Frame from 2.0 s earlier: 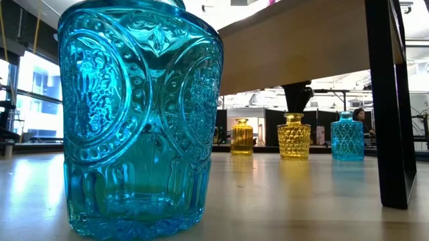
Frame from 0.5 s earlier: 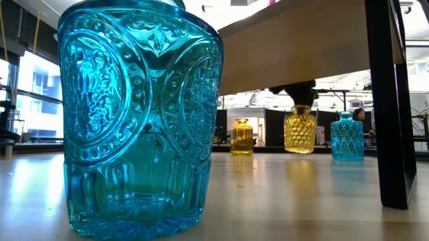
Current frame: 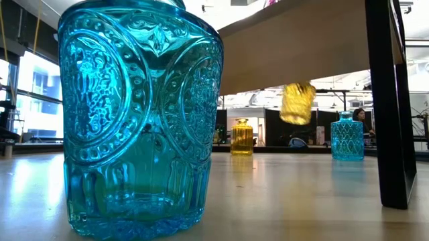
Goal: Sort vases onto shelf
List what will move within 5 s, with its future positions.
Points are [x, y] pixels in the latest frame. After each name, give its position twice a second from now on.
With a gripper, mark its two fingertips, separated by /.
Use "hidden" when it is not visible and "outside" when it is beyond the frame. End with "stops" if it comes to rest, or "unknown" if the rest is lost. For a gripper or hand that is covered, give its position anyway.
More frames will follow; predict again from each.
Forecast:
yellow dimpled glass vase: [298, 102] [264, 27] [251, 19] [239, 10] [231, 9] [229, 16] [230, 21] [232, 27] [230, 28] [230, 31] [233, 33]
black robot gripper: [298, 81]/[307, 82] outside outside outside outside [239, 1]/[252, 5] [236, 1]/[249, 5] [237, 7]/[249, 11] [235, 7]/[248, 11] [234, 10]/[247, 14] [237, 12]/[250, 15]

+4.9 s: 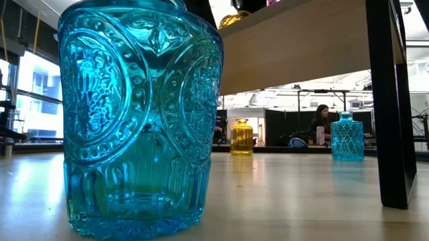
yellow dimpled glass vase: [232, 33] [233, 34] [230, 35] [227, 36] [223, 39] [219, 42] [215, 47] [212, 50] hidden hidden hidden
black robot gripper: [237, 11]/[249, 15] [236, 13]/[249, 16] [231, 14]/[243, 16] [226, 16]/[237, 17] [222, 18]/[232, 19] [216, 22]/[227, 23] [211, 26]/[221, 27] [209, 29]/[219, 31] [207, 33]/[217, 34] [206, 33]/[216, 34] [225, 36]/[234, 37]

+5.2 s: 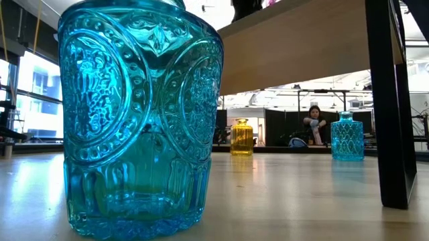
yellow ribbed glass vase: [242, 138] [242, 138] [242, 138] [242, 138] [242, 138] [242, 138] [241, 138] [240, 137] [248, 120] [263, 93] [271, 76]
black robot gripper: [234, 37]/[243, 39] [238, 62]/[246, 63] [243, 87]/[249, 88] [246, 108]/[251, 108] [244, 115]/[249, 115] [241, 121]/[247, 121] [239, 125]/[247, 125] [240, 124]/[249, 124] [250, 104]/[258, 106] [263, 74]/[272, 76] [271, 56]/[281, 58]

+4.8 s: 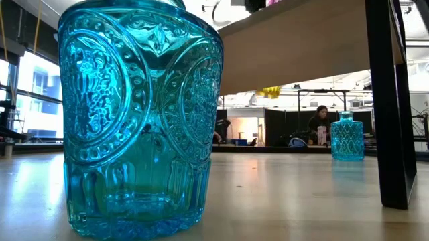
yellow ribbed glass vase: [271, 76] hidden [227, 4] [205, 3] [197, 4] [193, 2] [192, 3] [194, 5] [197, 7] [204, 11] [216, 13]

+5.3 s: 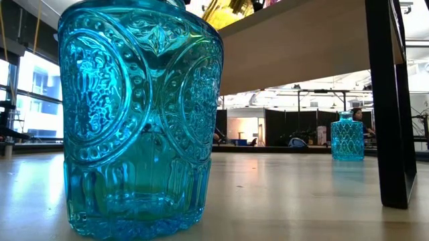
yellow ribbed glass vase: [227, 13] [230, 9] [250, 11] [250, 15] [242, 19] [231, 19] [223, 19] stops

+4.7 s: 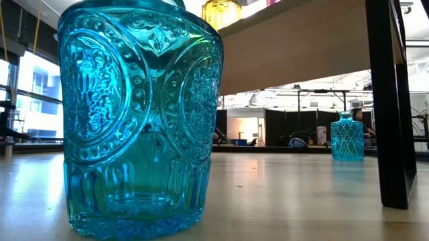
yellow ribbed glass vase: [221, 20] [221, 20] [217, 24] [211, 28] [205, 33] [199, 37] hidden hidden hidden hidden hidden
black robot gripper: outside outside [212, 1]/[224, 3] [207, 7]/[219, 9] [203, 13]/[215, 16] [197, 19]/[208, 23] [194, 26]/[204, 29] [202, 32]/[212, 35] [221, 35]/[229, 37] outside outside

